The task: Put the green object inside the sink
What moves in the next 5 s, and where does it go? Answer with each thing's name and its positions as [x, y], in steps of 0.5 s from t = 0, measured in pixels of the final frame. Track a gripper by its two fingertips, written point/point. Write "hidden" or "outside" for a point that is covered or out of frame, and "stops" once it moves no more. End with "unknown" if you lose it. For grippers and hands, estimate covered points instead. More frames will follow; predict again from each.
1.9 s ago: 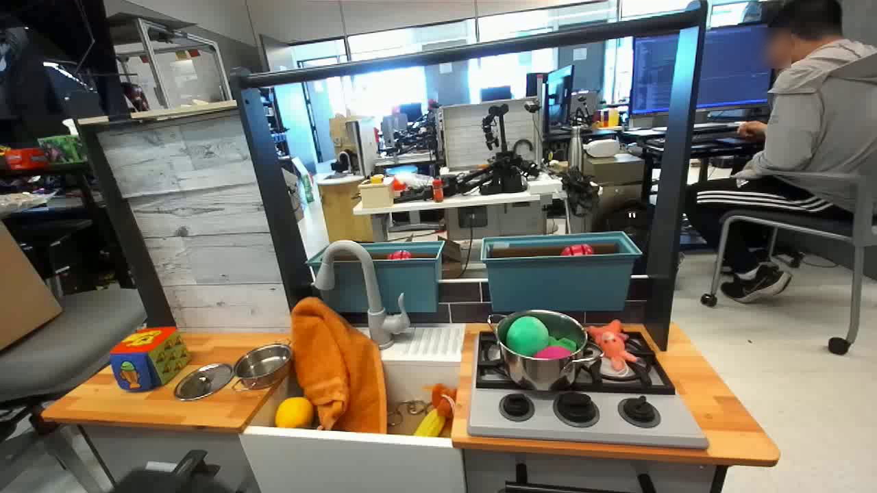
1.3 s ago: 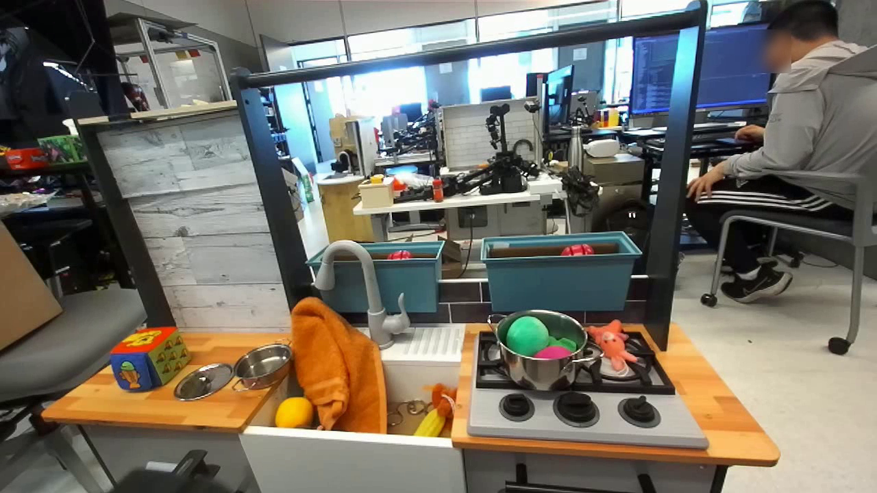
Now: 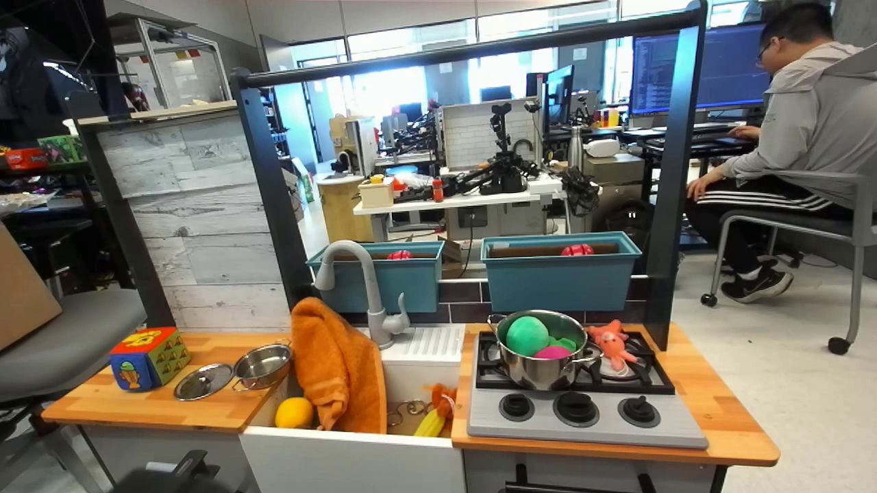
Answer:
gripper: outside [99, 85]/[22, 80] [204, 124]/[141, 119] [244, 182]/[187, 173] [296, 213]/[253, 192] [373, 239]/[343, 208] [436, 276]/[420, 241] [482, 304]/[479, 269] [519, 329]/[526, 296] [516, 337]/[526, 306] [514, 349]/[527, 318]

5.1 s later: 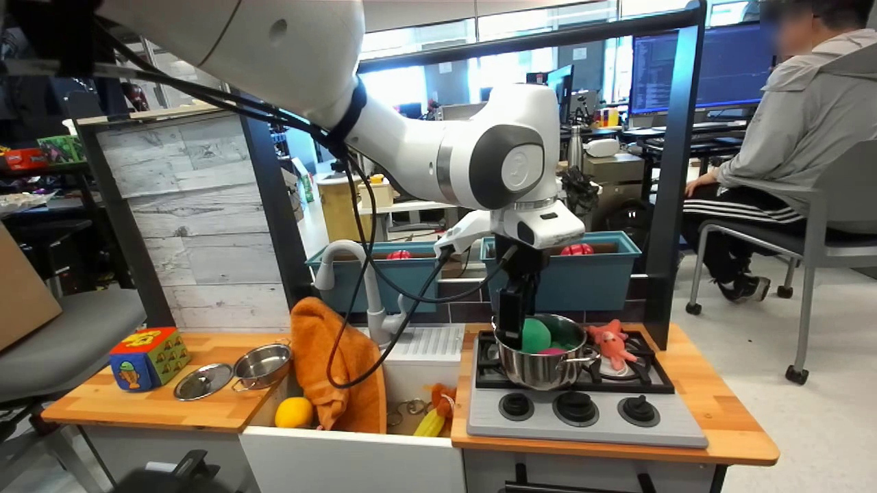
green plush ball: [530, 338] [532, 338] [532, 338] [532, 338] [532, 338] [532, 337] [533, 331] [520, 317] [481, 291] [440, 269] [392, 290]
large steel pot: [543, 352] [540, 353] [540, 353] [540, 353] [540, 353] [541, 351] [545, 339] [542, 331] [536, 342] [532, 352] [532, 352]
pink toy radish with green leaves: [554, 356] [550, 357] [550, 357] [550, 357] [550, 357] [550, 357] hidden hidden hidden [525, 355] [525, 355]
gripper: [516, 348]/[529, 317] [530, 334]/[542, 303] [502, 346]/[517, 319] [505, 338]/[519, 312] [517, 342]/[533, 315] [526, 351]/[540, 322] [527, 342]/[537, 319] [520, 327]/[523, 320] [473, 286]/[475, 281] [438, 268]/[439, 263] [380, 291]/[381, 287]

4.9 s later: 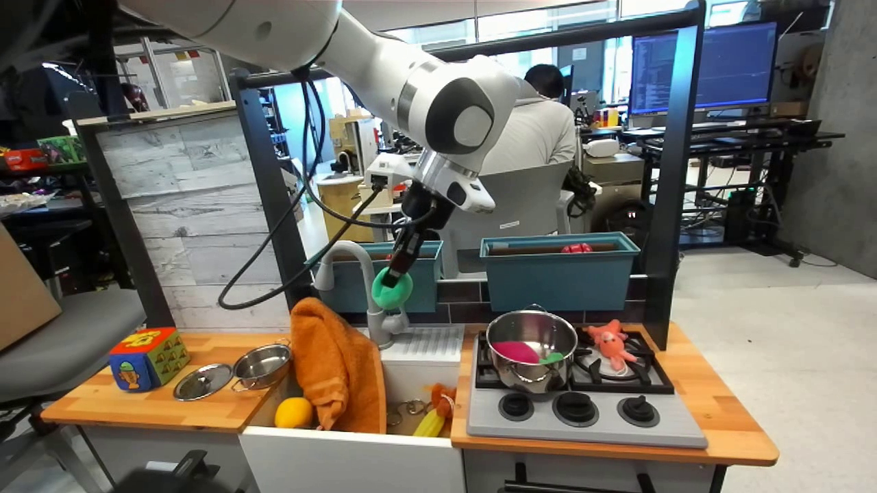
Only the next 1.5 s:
green plush ball: [392, 288] [393, 303] [410, 301] [394, 378]
gripper: [389, 287]/[389, 283] [386, 303]/[387, 300] [405, 298]/[407, 295] [397, 294]/[405, 284]

